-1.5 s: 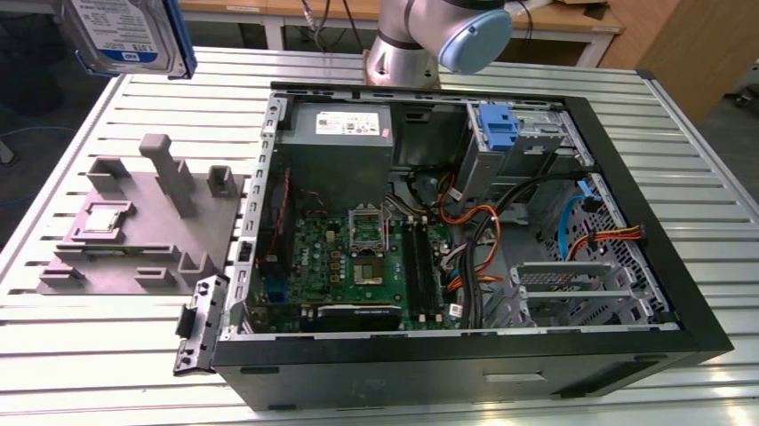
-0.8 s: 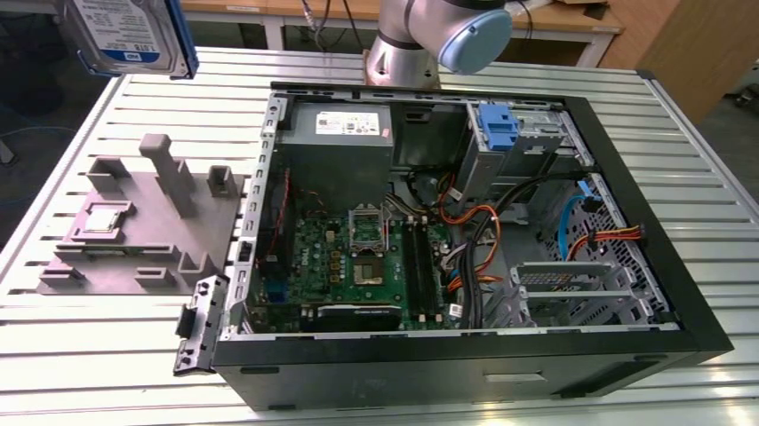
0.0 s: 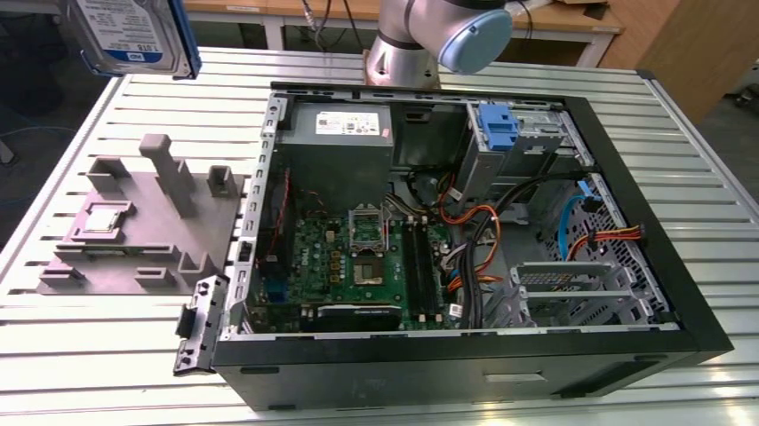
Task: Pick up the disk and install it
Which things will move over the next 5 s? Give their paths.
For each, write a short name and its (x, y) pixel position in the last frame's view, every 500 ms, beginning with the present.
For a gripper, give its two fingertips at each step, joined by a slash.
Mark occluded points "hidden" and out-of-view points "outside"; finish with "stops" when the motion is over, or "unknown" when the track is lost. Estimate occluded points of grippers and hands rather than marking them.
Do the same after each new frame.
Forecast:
hard disk in blue caddy: (126, 21) (128, 22) (130, 22) (132, 22) (134, 22) (135, 22) (135, 22) (136, 22) stops

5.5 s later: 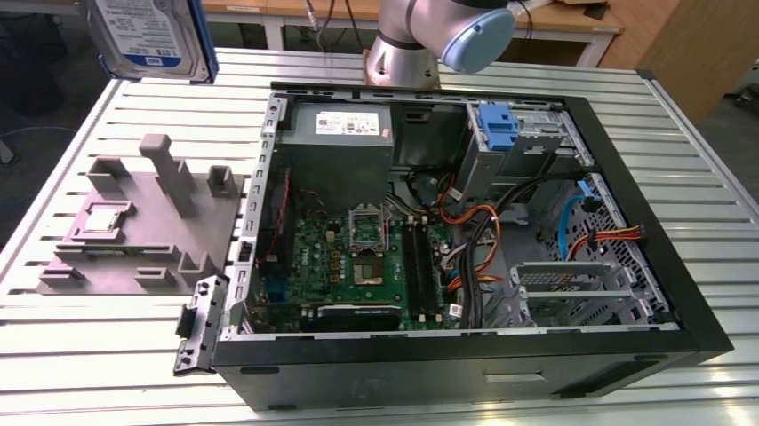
hard disk in blue caddy: (144, 26) (144, 26) (149, 27) (157, 27) (162, 27) (165, 28) (168, 28) (171, 28) (173, 28) stops

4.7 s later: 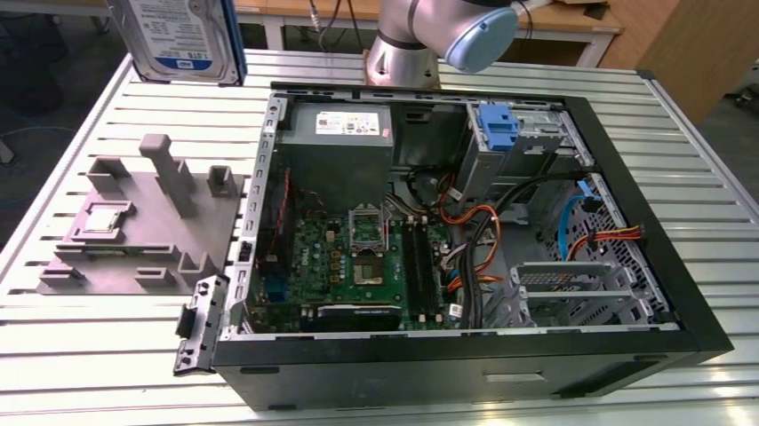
hard disk in blue caddy: (177, 28) (178, 28) (181, 28) (184, 28) (186, 28) (189, 28) (192, 28) (195, 28) (198, 28) stops

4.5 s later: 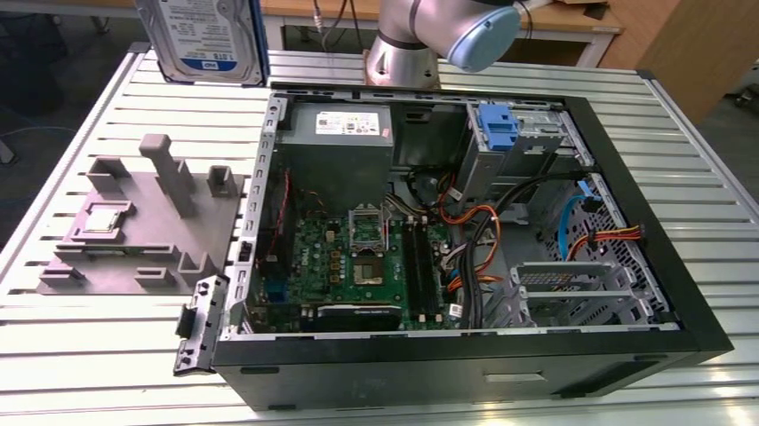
hard disk in blue caddy: (202, 28) (202, 30) (203, 31) (204, 33) (208, 34) (213, 34) (218, 34) (223, 34) (226, 34) (230, 34) (233, 34)

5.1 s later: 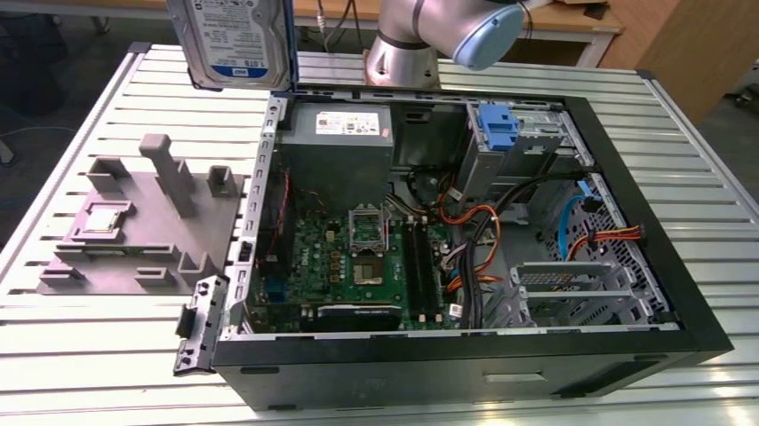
hard disk in blue caddy: (234, 34) (240, 35) (241, 35) (240, 39) (240, 40) (240, 40) (240, 40) (243, 41) (244, 46) (253, 50) (267, 56)
gripper: outside outside outside outside outside outside outside outside outside outside/(192, 7) outside/(215, 12)

